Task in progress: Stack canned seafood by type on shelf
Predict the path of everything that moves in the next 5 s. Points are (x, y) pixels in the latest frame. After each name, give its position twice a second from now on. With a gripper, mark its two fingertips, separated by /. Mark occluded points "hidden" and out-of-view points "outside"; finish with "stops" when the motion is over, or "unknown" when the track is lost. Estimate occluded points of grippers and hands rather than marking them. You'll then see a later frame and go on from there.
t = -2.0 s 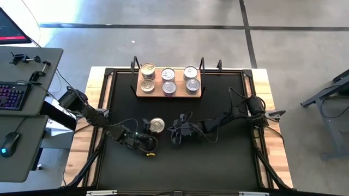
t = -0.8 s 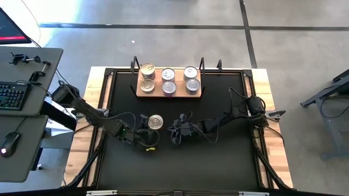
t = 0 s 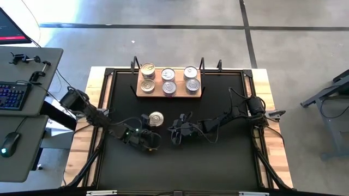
gold-lidded seafood can: (156, 119) (154, 121) (155, 119) (154, 117) (153, 114) (153, 113) (150, 104) (147, 88) (146, 82) stops
left gripper: (152, 115)/(161, 126) (149, 117)/(159, 127) (151, 115)/(160, 126) (150, 112)/(159, 123) (150, 109)/(158, 121) (148, 109)/(158, 120) (145, 100)/(155, 111) (144, 84)/(152, 95) (144, 77)/(152, 89) (143, 80)/(151, 92) (143, 89)/(150, 100)
right gripper: (167, 130)/(167, 128) (167, 130)/(167, 128) (167, 130)/(167, 128) (167, 130)/(167, 128) (167, 130)/(167, 128) (169, 130)/(169, 128) (168, 130)/(168, 128) (167, 130)/(167, 128) (167, 130)/(167, 128) (168, 128)/(168, 126) (175, 120)/(175, 118)

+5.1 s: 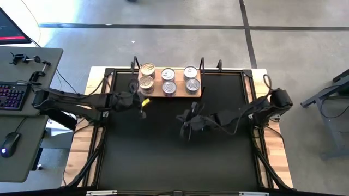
left gripper: (143, 91)/(150, 101) (149, 102)/(153, 109) (155, 113)/(156, 117) (157, 115)/(157, 119) (157, 115)/(157, 119) (157, 116)/(157, 119) (157, 116)/(157, 120) (154, 118)/(154, 122) (151, 119)/(151, 122) (146, 118)/(147, 121) (148, 114)/(149, 117)
right gripper: (176, 119)/(176, 116) (171, 102)/(171, 99) (166, 85)/(166, 82) (167, 85)/(166, 83) (168, 89)/(168, 86) (169, 85)/(169, 82) (170, 83)/(169, 80) (166, 89)/(166, 86) (175, 100)/(174, 97) (191, 114)/(191, 111) (207, 114)/(207, 112)

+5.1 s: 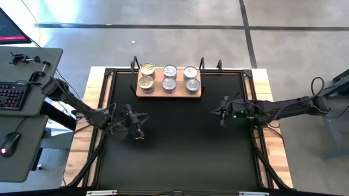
left gripper: (148, 113)/(149, 117) (149, 114)/(150, 117) (148, 109)/(149, 113) (147, 102)/(148, 106) (143, 101)/(144, 104) (140, 102)/(141, 105) (138, 101)/(138, 105) (136, 101)/(137, 104) (136, 102)/(136, 106) (138, 108)/(138, 111) (139, 109)/(139, 112)
right gripper: (210, 114)/(210, 112) (219, 117)/(219, 115) stops

